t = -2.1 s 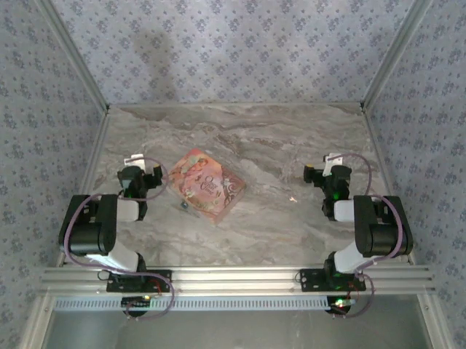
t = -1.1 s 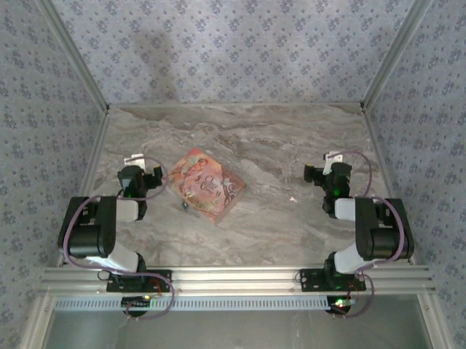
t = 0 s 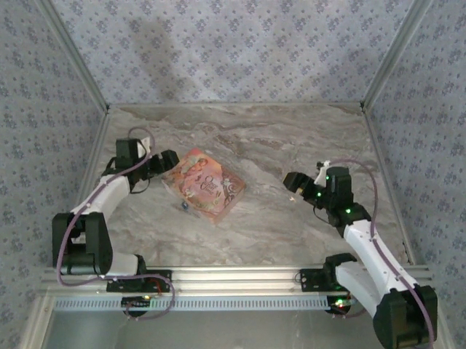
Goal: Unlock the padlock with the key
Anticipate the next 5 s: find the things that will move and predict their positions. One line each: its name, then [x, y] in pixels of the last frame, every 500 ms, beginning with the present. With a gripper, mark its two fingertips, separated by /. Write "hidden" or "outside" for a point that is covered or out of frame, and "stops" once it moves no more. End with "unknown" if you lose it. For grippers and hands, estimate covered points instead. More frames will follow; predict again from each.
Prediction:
pink illustrated box: [206, 185] [216, 190] [229, 193] [232, 187] [233, 182] [234, 178] stops
small blue padlock: [185, 206] [197, 212] [218, 219] [229, 213] [231, 208] [232, 203] [234, 198] hidden hidden hidden hidden
robot's left gripper: [163, 166]/[177, 158] [176, 180]/[190, 174] [192, 194]/[206, 190] [198, 190]/[213, 185] [201, 181]/[218, 175] [191, 175]/[211, 169] [198, 192]/[218, 189] [224, 202]/[245, 204] [232, 203]/[254, 206] [231, 204]/[253, 206] [228, 205]/[250, 207]
robot's right gripper: [285, 178]/[299, 187] [265, 198]/[279, 205] [253, 191]/[266, 197] [253, 171]/[266, 179] [254, 159]/[267, 167] [266, 160]/[282, 166] [282, 173]/[299, 178] [293, 188]/[305, 191] [289, 193]/[298, 195] [288, 195]/[293, 196] [290, 194]/[291, 194]

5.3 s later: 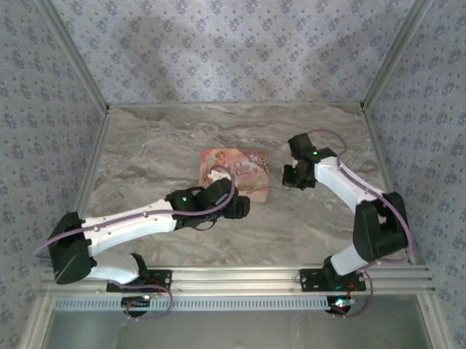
small silver key: hidden hidden [266, 140] [258, 149] [258, 155] [259, 157] [258, 157] [251, 151] [249, 143] [251, 136] [252, 135]
robot's left gripper: [222, 201]/[244, 203] [208, 176]/[228, 172] [221, 158]/[236, 155] [237, 139]/[248, 137] [247, 146]/[258, 143] [256, 150]/[261, 148] [260, 146]/[260, 146] [251, 138]/[251, 138] [246, 124]/[246, 124] [250, 122]/[250, 122] [254, 120]/[254, 120]
robot's right gripper: [291, 183]/[292, 183] [285, 151]/[286, 151] [270, 143]/[270, 143] [261, 152]/[262, 152] [261, 159]/[261, 159] [261, 159]/[261, 159] [259, 161]/[269, 156] [271, 156]/[286, 152] [271, 144]/[286, 147] [266, 136]/[269, 138] [260, 136]/[261, 135]

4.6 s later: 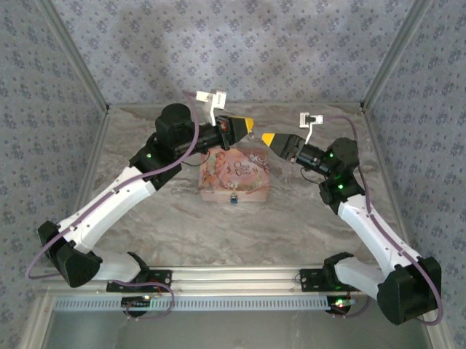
small silver key: [251, 135] [252, 135] [253, 135] [253, 136] [255, 138] [255, 143] [254, 143] [254, 144] [255, 144] [255, 141] [254, 138]
robot's left gripper: [252, 121]/[252, 121] [255, 121]/[255, 121] [257, 123]/[257, 123] [257, 122]/[257, 122] [253, 125]/[258, 126] [254, 131]/[256, 131] [252, 130]/[255, 131] [254, 134]/[256, 135] [255, 136]/[255, 136] [251, 132]/[251, 132] [253, 128]/[253, 128]
robot's right gripper: [263, 136]/[265, 137] [259, 137]/[259, 135] [257, 135]/[257, 134] [256, 135]/[256, 135] [260, 137]/[260, 137] [257, 141]/[257, 141] [258, 145]/[258, 145] [258, 146]/[258, 146] [259, 146]/[259, 146] [268, 139]/[272, 137] [262, 134]/[263, 132]

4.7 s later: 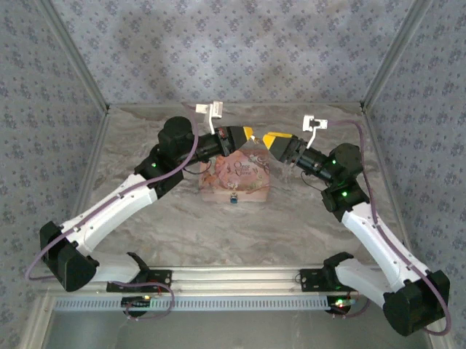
small silver key: [255, 140] [254, 137] [253, 135] [253, 135] [253, 135] [262, 136] [273, 142] [274, 148] hidden hidden hidden
robot's left gripper: [251, 131]/[251, 131] [253, 127]/[253, 127] [253, 127]/[253, 127] [252, 125]/[252, 125] [252, 125]/[252, 125] [229, 130]/[237, 129] [212, 188]/[226, 186] [212, 203]/[230, 201] [210, 196]/[228, 194] [207, 185]/[227, 181] [204, 196]/[224, 195]
robot's right gripper: [265, 137]/[268, 135] [260, 134]/[262, 132] [257, 135]/[258, 134] [257, 134]/[257, 134] [256, 136]/[256, 135] [263, 137]/[263, 137] [278, 147]/[278, 147] [272, 141]/[273, 141] [262, 132]/[262, 132] [259, 142]/[259, 142] [259, 143]/[259, 143]

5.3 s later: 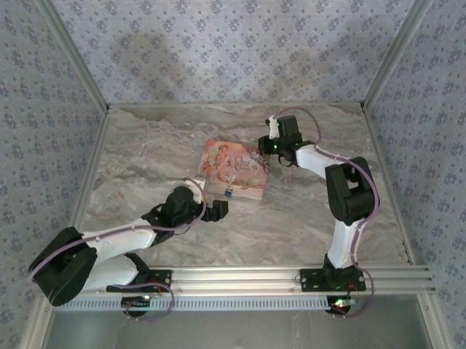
pink illustrated box: [233, 169] [233, 169] [236, 170] [245, 170] [251, 170] [257, 171] [257, 169] [255, 167] [249, 165] [245, 164] [245, 164]
small blue padlock: [229, 193] [229, 193] [232, 193] [242, 195] [247, 195] [251, 194] [250, 192] [249, 192] [243, 190] [239, 189] [239, 188]
robot's left gripper: [207, 197]/[227, 202] [217, 198]/[235, 207] [227, 194]/[243, 202] [240, 195]/[250, 203] [247, 194]/[257, 201] [248, 192]/[259, 200] [249, 192]/[259, 200] [249, 192]/[258, 198] [247, 190]/[253, 194] [246, 192]/[250, 195] [241, 191]/[246, 193]
robot's right gripper: [259, 143]/[259, 143] [257, 144]/[257, 144] [257, 144]/[257, 144] [258, 143]/[258, 143] [260, 142]/[260, 141] [272, 141]/[272, 141] [303, 171]/[303, 171] [295, 169]/[295, 169] [290, 166]/[290, 166] [285, 162]/[285, 162] [284, 162]/[284, 162]

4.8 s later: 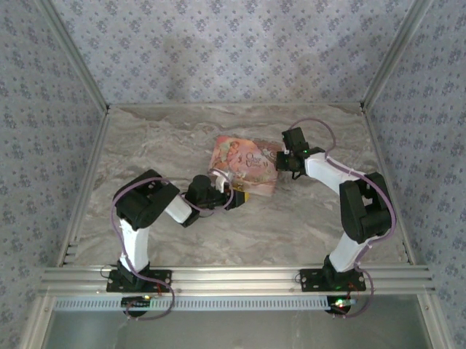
pink illustrated box: [245, 164] [245, 164] [245, 164] [246, 165] [244, 161] [242, 157] [249, 155] [251, 153] stops
small blue padlock: [239, 188] hidden hidden hidden hidden [242, 182] [245, 181] [246, 177] [248, 172] stops
small silver key: hidden hidden hidden hidden hidden [277, 175] [270, 180] [265, 185] [260, 188] [256, 186] [253, 182]
robot's left gripper: [243, 192]/[248, 194] [242, 190]/[245, 191] [243, 190]/[244, 190] [242, 192]/[243, 191] [241, 187]/[242, 186] [241, 179]/[242, 178] [246, 177]/[247, 176] [247, 172]/[248, 171] stops
robot's right gripper: [284, 162]/[285, 162] [284, 162]/[284, 162] [284, 162]/[285, 162] [293, 159]/[293, 159] [295, 166]/[295, 166] [283, 177]/[284, 178] [272, 182]/[273, 182] [272, 186]/[272, 187] [263, 191]/[264, 191] [259, 187]/[259, 187] [255, 186]/[255, 186]

